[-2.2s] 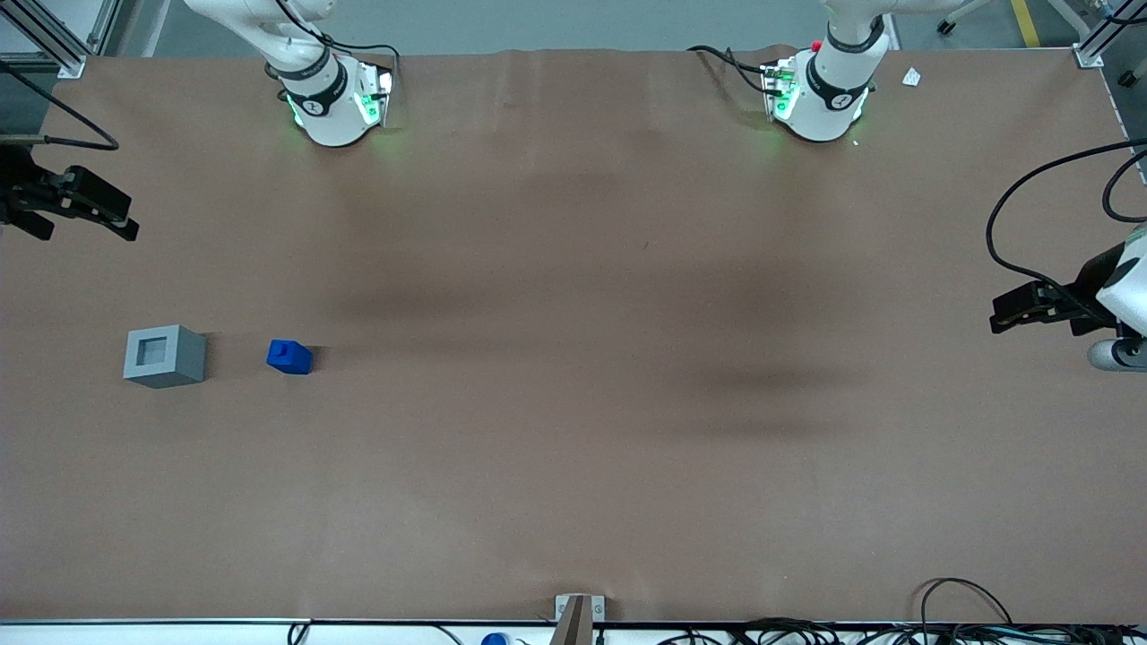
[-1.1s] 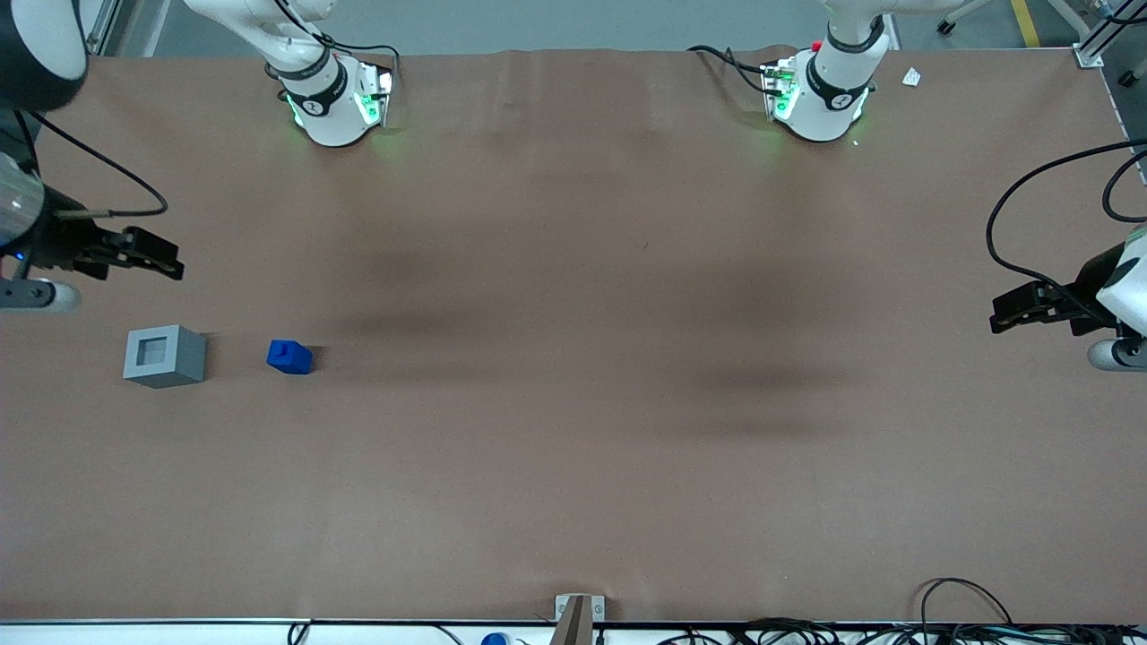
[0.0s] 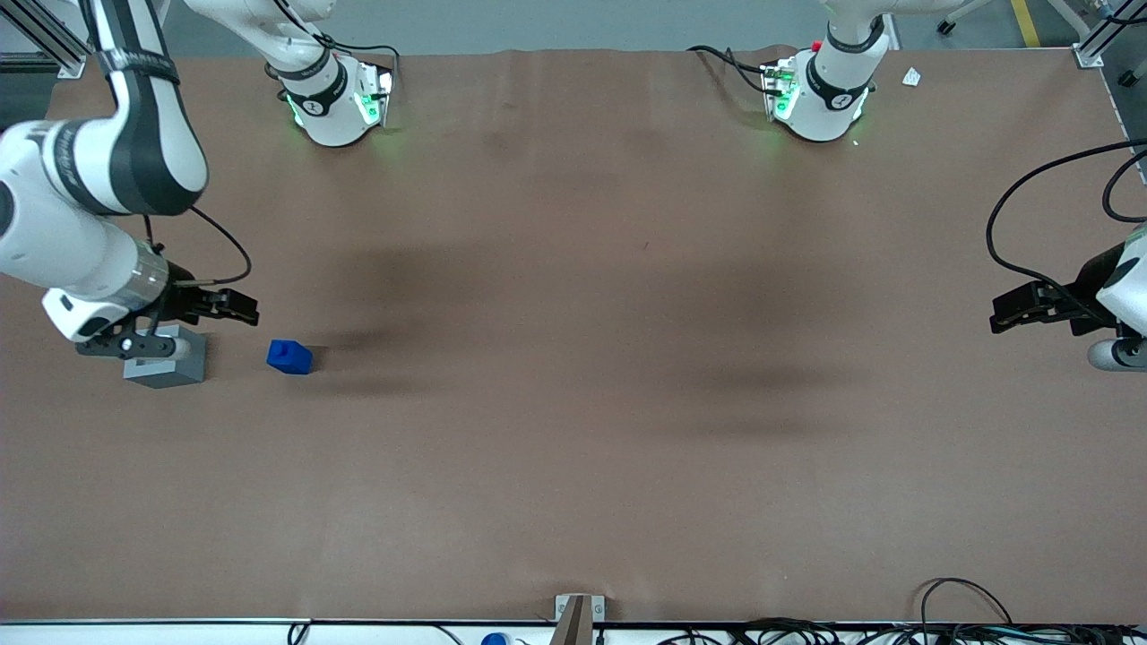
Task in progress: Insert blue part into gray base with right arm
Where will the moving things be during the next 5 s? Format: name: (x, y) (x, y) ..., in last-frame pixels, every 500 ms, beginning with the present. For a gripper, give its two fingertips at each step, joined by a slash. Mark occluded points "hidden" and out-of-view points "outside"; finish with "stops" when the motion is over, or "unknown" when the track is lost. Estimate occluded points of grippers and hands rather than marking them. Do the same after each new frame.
blue block: (290, 357) (290, 357) (290, 357) (290, 357) (290, 357) (290, 357) (290, 357) (290, 357) (290, 357) (285, 356) (242, 351)
gripper: (201, 319)/(255, 320) (236, 340)/(286, 341) (246, 350)/(293, 353) (253, 358)/(298, 360) (260, 361)/(305, 364) (267, 349)/(311, 351) (259, 352)/(301, 354) (260, 353)/(301, 355) (264, 355)/(303, 357) (275, 357)/(298, 358) (227, 349)/(253, 350)

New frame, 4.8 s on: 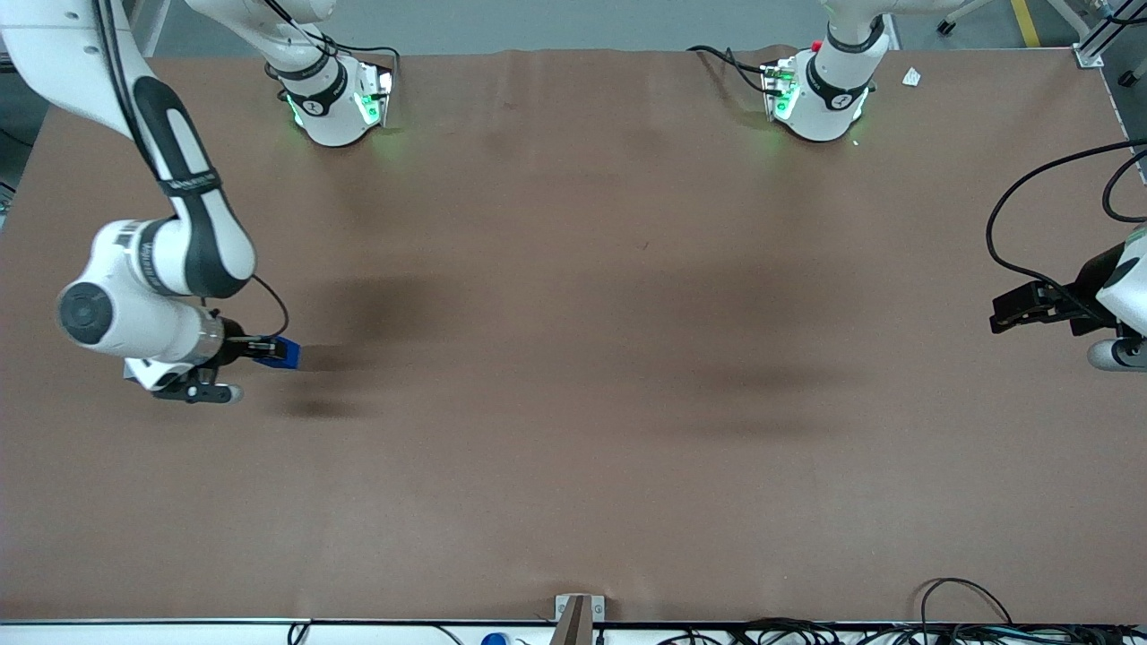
blue block: (276, 353) (168, 346) (157, 346) (146, 346) stops
gripper: (260, 352)/(284, 354) (144, 348)/(172, 346) (106, 350)/(134, 347) (115, 351)/(140, 348) (114, 349)/(139, 346) (114, 349)/(139, 346) (116, 349)/(141, 346) (119, 351)/(144, 348) (116, 352)/(148, 349) (103, 356)/(151, 350) (61, 356)/(116, 349)

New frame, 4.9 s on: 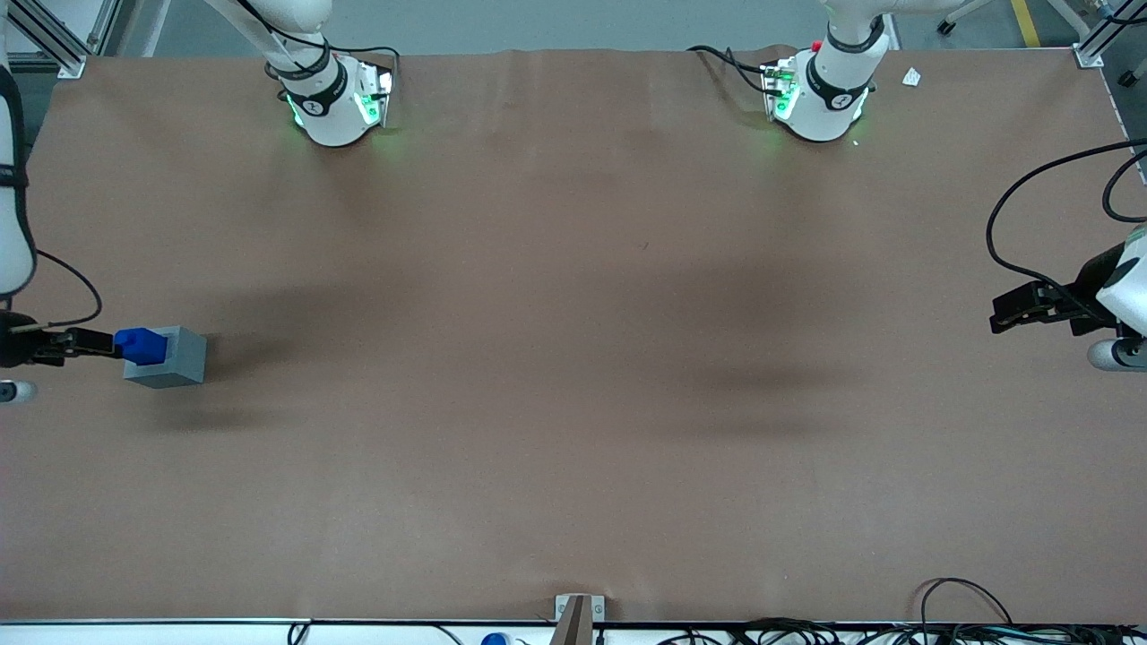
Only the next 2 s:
gripper: (68, 360)/(122, 353) (64, 344)/(126, 342) (51, 311)/(119, 313) (46, 286)/(116, 291) (55, 281)/(124, 285)

